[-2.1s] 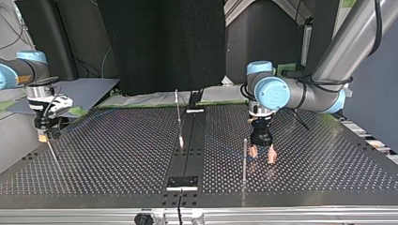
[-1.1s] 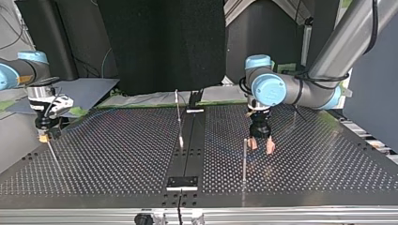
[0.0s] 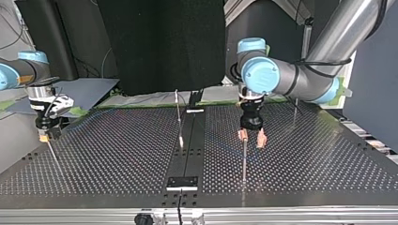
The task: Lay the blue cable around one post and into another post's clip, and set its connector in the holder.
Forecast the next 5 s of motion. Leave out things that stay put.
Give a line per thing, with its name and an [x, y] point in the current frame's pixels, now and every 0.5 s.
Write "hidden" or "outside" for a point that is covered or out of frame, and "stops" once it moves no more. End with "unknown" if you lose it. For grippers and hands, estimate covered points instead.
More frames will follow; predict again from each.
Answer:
robot's left gripper: [251, 135] [246, 132] [259, 126] [270, 118] [278, 114] [264, 121] [255, 129] [242, 128] [236, 127] stops

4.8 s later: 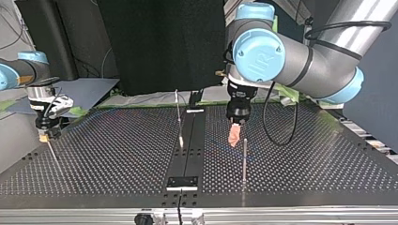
robot's left gripper: [236, 126] [243, 126] [245, 126] [248, 126] [250, 126] [250, 126] [250, 126] [248, 123] [234, 112] [232, 103] [229, 93]

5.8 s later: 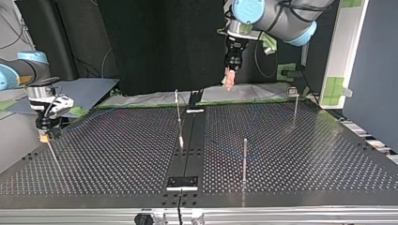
robot's left gripper: [230, 75] [233, 64] [235, 53] [235, 54] [234, 60] [234, 64] stops

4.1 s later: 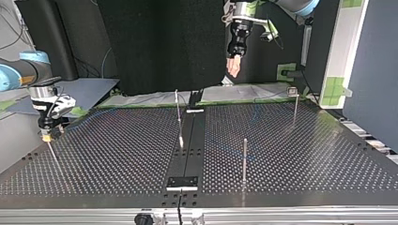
robot's right gripper: [53, 134] [54, 134] [57, 135] [60, 135] [64, 134] [65, 131] [67, 131] [70, 129] [67, 126] [83, 119] [101, 117]

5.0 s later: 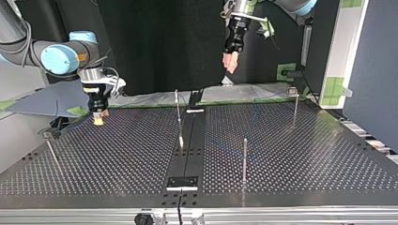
robot's left gripper: [230, 61] [231, 60] [232, 60] [235, 60] [243, 59] [245, 59] stops
robot's right gripper: [101, 117] [124, 109] [142, 105] [159, 91] [172, 79] [190, 70] [175, 75] [183, 75] stops

